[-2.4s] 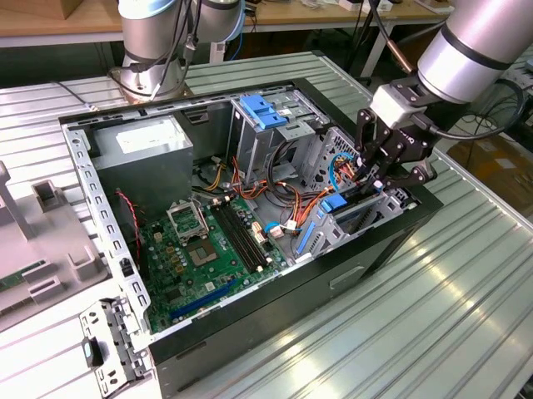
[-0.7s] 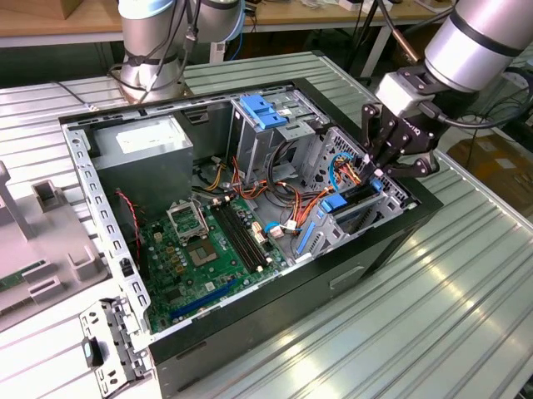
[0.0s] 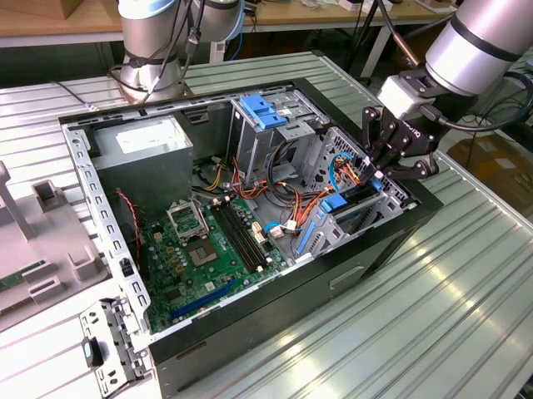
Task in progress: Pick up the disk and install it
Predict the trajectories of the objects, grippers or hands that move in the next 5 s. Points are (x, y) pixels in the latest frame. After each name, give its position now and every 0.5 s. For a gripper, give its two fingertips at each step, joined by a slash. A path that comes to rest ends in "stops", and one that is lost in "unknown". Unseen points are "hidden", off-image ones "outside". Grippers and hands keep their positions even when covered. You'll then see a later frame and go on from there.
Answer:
gripper: (368, 178)/(368, 178) (368, 180)/(368, 180) (367, 180)/(368, 180) (368, 179)/(368, 179) (372, 174)/(372, 174) (376, 169)/(376, 169) (381, 161)/(382, 162) (383, 158)/(384, 159) (384, 158)/(384, 159) (384, 158)/(384, 158) (378, 151)/(390, 165)

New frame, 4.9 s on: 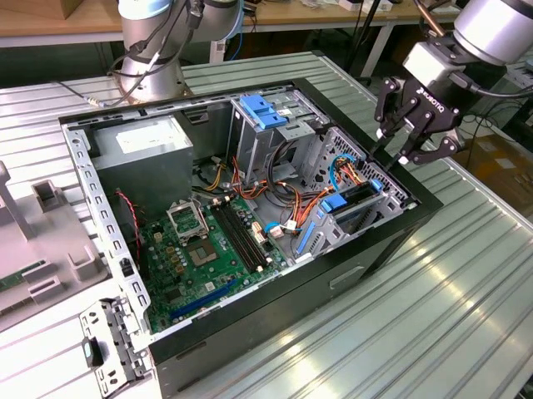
gripper: (379, 153)/(388, 163) (378, 149)/(392, 166) (381, 143)/(395, 159) (378, 139)/(392, 156) (373, 141)/(387, 158) (364, 149)/(377, 166) (359, 152)/(372, 169) (356, 156)/(369, 173) (357, 159)/(366, 172) (359, 165)/(362, 168) (358, 165)/(361, 169)

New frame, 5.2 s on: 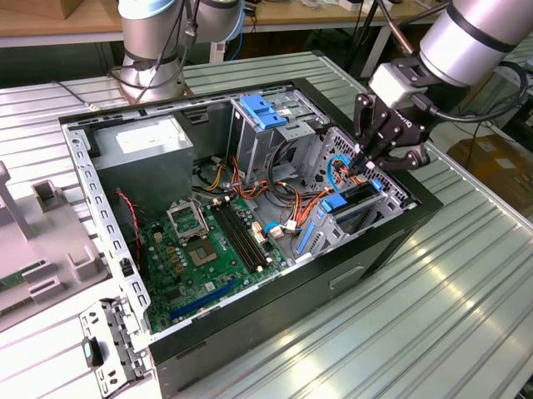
gripper: (356, 166)/(359, 170) (352, 169)/(354, 173) (352, 172)/(355, 175) (356, 177)/(358, 180) (357, 179)/(360, 183) (359, 181)/(362, 185) stops

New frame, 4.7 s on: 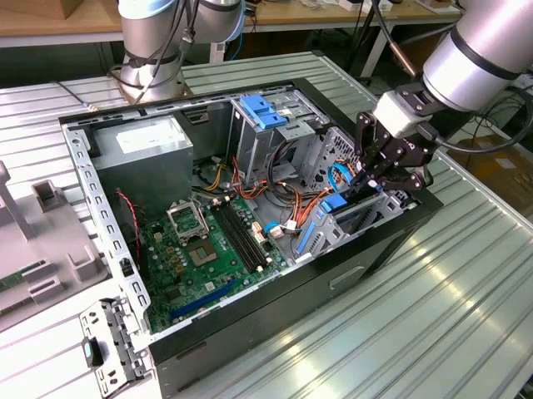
gripper: (359, 183)/(362, 186) (358, 184)/(361, 187) (358, 184)/(361, 187) (354, 179)/(365, 193) (356, 176)/(367, 190) (357, 174)/(365, 184) (359, 179)/(360, 179) (357, 183)/(358, 183) (358, 178)/(359, 178) (362, 168)/(362, 169) (364, 163)/(364, 164)

